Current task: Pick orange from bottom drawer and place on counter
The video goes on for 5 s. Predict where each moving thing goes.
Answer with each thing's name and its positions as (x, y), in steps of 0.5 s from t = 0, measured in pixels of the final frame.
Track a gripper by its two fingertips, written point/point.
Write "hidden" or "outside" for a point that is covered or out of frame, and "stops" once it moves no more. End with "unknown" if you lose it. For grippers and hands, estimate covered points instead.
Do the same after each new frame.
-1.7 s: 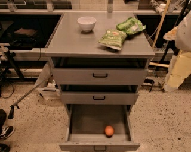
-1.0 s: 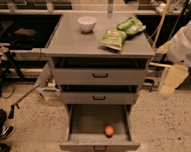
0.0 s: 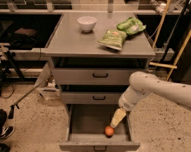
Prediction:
robot gripper: (112, 126)/(120, 102) (110, 120)/(119, 98) (109, 118)/(120, 98) (109, 118)/(121, 101) (109, 116)/(124, 104) (106, 119)/(121, 108) (103, 121)/(119, 112) (92, 127)/(109, 118) (89, 125)/(107, 119) (89, 124)/(106, 118) (89, 124)/(106, 117)

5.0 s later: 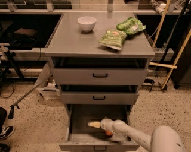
robot gripper: (89, 124)/(106, 117) (95, 119)/(115, 111) (100, 117)/(121, 109) (104, 116)/(125, 107) (104, 115)/(123, 106) (106, 117)/(125, 107) (106, 122)/(124, 113) (106, 128)/(121, 119) (105, 129)/(119, 121) (104, 130)/(117, 122) (103, 131)/(116, 124)

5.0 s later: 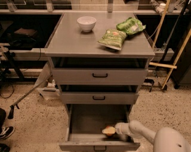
orange: (110, 131) (109, 131) (109, 131) (108, 131) (110, 131) (123, 126) (141, 123) (158, 123) (161, 125) (159, 125) (162, 121)
robot gripper: (103, 131)/(116, 124) (103, 131)/(114, 125) (104, 131)/(112, 126) (104, 131)/(110, 127) (106, 132)/(112, 128) (119, 127)/(126, 123) (136, 122)/(145, 119) (152, 122)/(162, 119) (153, 125)/(165, 121) (151, 127)/(164, 120) (152, 124)/(168, 115)

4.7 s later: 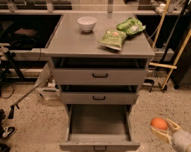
orange: (159, 126) (163, 119) (167, 113) (165, 102) (162, 67) (161, 32) (151, 34) (146, 33) (146, 27) (151, 18) (146, 15)
robot gripper: (151, 128)/(164, 119) (153, 122)/(169, 112) (155, 116)/(174, 105) (151, 107)/(173, 93) (147, 74)/(170, 57) (144, 40)/(170, 21) (135, 44)/(158, 22) (130, 42)/(153, 20) (131, 36)/(152, 15) (138, 27)/(156, 6) (135, 23)/(150, 6)

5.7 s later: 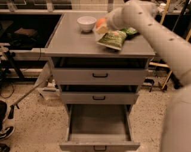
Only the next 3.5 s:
orange: (102, 24) (89, 30) (88, 29) (86, 32) (83, 35) (86, 34) stops
robot gripper: (96, 31)/(107, 16) (84, 36)/(93, 22) (83, 35)/(92, 22) (83, 39)/(95, 18) (82, 42)/(97, 15) (86, 39)/(101, 13) (98, 31)/(114, 7) (121, 20)/(137, 1)

